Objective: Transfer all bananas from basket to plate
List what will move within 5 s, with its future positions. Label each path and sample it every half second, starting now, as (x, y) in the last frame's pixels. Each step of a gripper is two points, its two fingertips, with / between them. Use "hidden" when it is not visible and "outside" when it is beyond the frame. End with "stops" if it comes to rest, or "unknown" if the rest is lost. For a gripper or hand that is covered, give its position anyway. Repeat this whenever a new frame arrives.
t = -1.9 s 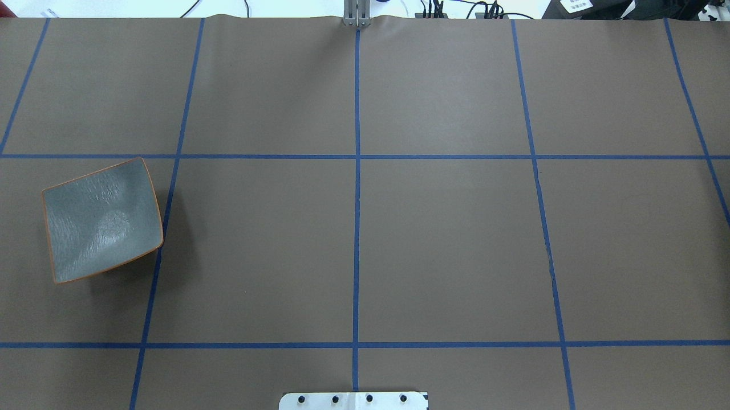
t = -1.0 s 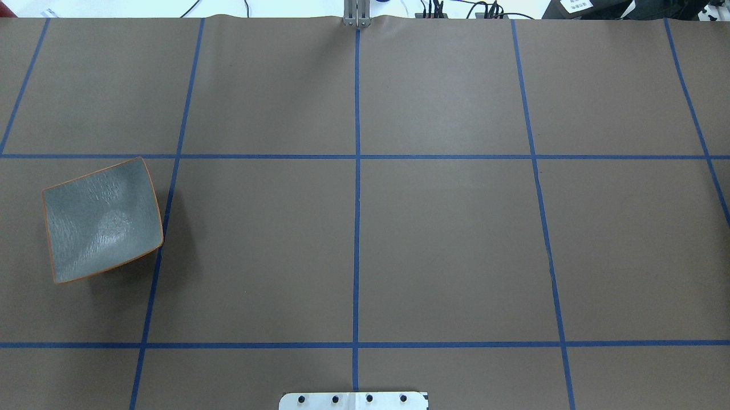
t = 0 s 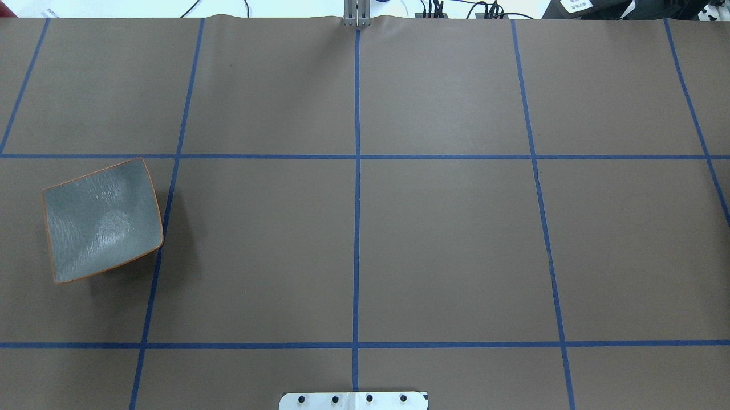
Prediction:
yellow banana: hidden hidden hidden hidden hidden (613, 76) (468, 116) (381, 142) (340, 156) (333, 159) (331, 159)
robot's left gripper: outside outside outside outside outside outside outside (90, 105)/(127, 103) (199, 135)/(233, 127) (258, 135)/(293, 129) (295, 150)/(330, 141)
robot's right gripper: outside outside outside outside outside (630, 109)/(646, 110) (466, 153)/(483, 153) (371, 185)/(389, 185) (332, 203)/(351, 202) (326, 207)/(345, 206) (325, 207)/(343, 205)

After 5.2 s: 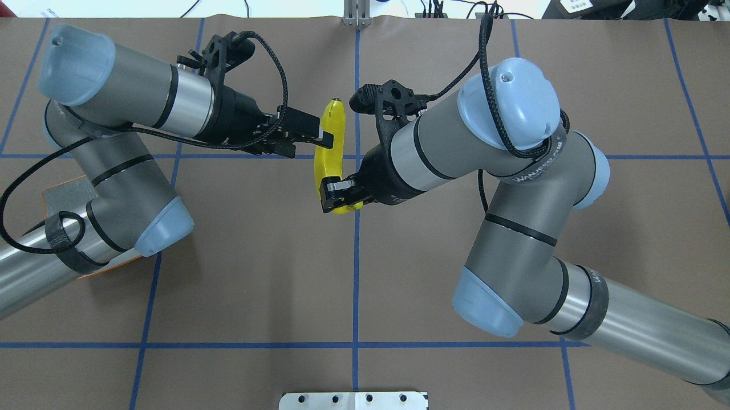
yellow banana: (331, 158) (331, 160) (331, 161) (332, 162) (333, 164) (333, 165) (333, 165) (334, 166) (331, 170) (322, 175) (265, 187)
robot's left gripper: (297, 152)/(332, 143) (303, 149)/(339, 140) (310, 151)/(344, 141) (323, 163)/(353, 155) (328, 166)/(349, 160) (329, 165)/(350, 160) (333, 166)/(348, 161) (335, 168)/(350, 161) (333, 168)/(348, 162) (324, 171)/(338, 166) (259, 185)/(271, 180)
robot's right gripper: (325, 207)/(344, 205) (325, 208)/(344, 206) (325, 210)/(343, 208) (325, 211)/(343, 209) (326, 212)/(345, 210) (328, 213)/(347, 211) (328, 213)/(347, 211) (322, 212)/(352, 210) (316, 205)/(366, 203) (348, 172)/(397, 175) (432, 126)/(477, 138)

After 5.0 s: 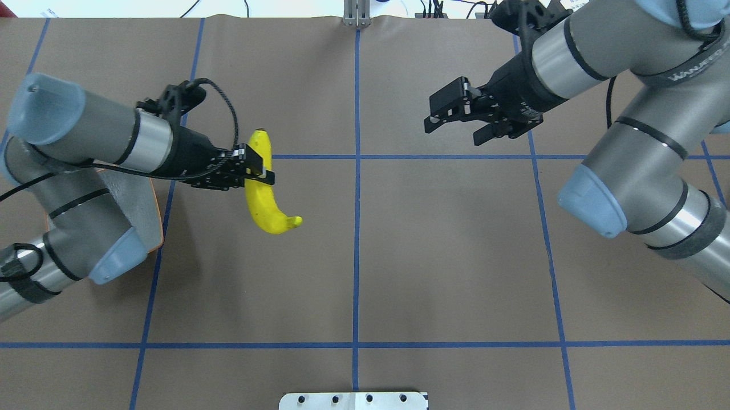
yellow banana: (263, 188) (159, 185) (100, 196) (102, 207) (106, 216) (108, 220) stops
robot's left gripper: (255, 185)/(268, 179) (141, 181)/(153, 177) (101, 193)/(113, 189) (98, 205)/(111, 202) (104, 218)/(117, 216) (69, 215)/(101, 219) (29, 188)/(60, 186) outside/(25, 166) outside outside outside
robot's right gripper: (434, 125)/(479, 137) (479, 111)/(524, 121) (487, 112)/(532, 119) (484, 112)/(529, 119) (484, 112)/(529, 119) (484, 112)/(529, 119) (504, 102)/(549, 107) (588, 88)/(634, 81) (705, 113)/outside outside outside

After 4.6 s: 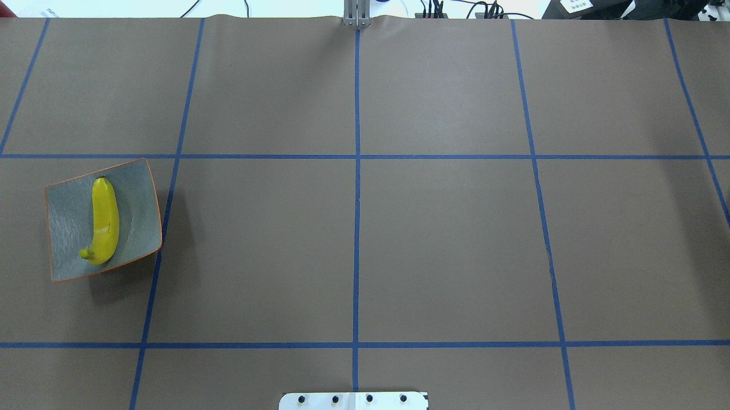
bright yellow banana: hidden hidden hidden hidden hidden hidden hidden hidden hidden (687, 48) (605, 57)
robot's left gripper: outside outside outside/(10, 131) outside/(18, 123) outside/(23, 122) outside/(23, 124) outside/(23, 125) outside/(28, 128) (12, 127)/(51, 132) (79, 130)/(116, 127) (186, 140)/(223, 127)
robot's right gripper: outside outside outside outside outside outside outside outside outside outside (582, 98)/(602, 106)

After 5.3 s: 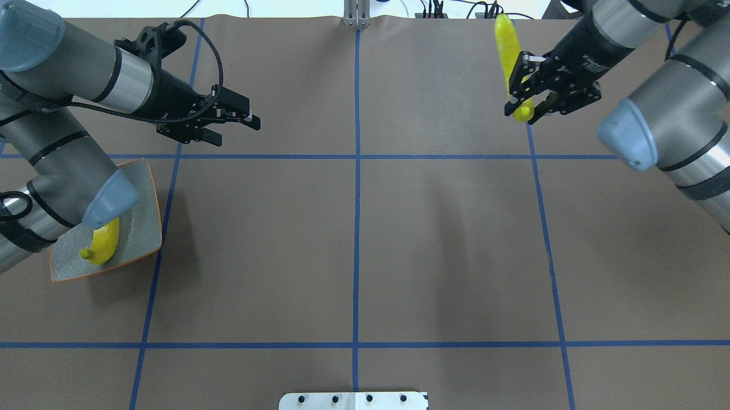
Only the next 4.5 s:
bright yellow banana: (513, 68) (441, 103) (412, 131) (391, 153) (382, 168) (379, 175) (376, 180) stops
robot's left gripper: (224, 141)/(259, 126) (285, 140)/(315, 119) (329, 164)/(355, 139) (348, 174)/(374, 150) (354, 174)/(380, 151) (359, 178)/(386, 155) (364, 182)/(390, 160) (368, 184)/(392, 164) (375, 186)/(395, 170) (380, 185)/(393, 175)
robot's right gripper: (503, 115)/(523, 123) (439, 151)/(458, 156) (408, 177)/(427, 181) (391, 204)/(411, 208) (385, 216)/(404, 219) (381, 222)/(401, 225) (379, 228)/(399, 231) stops

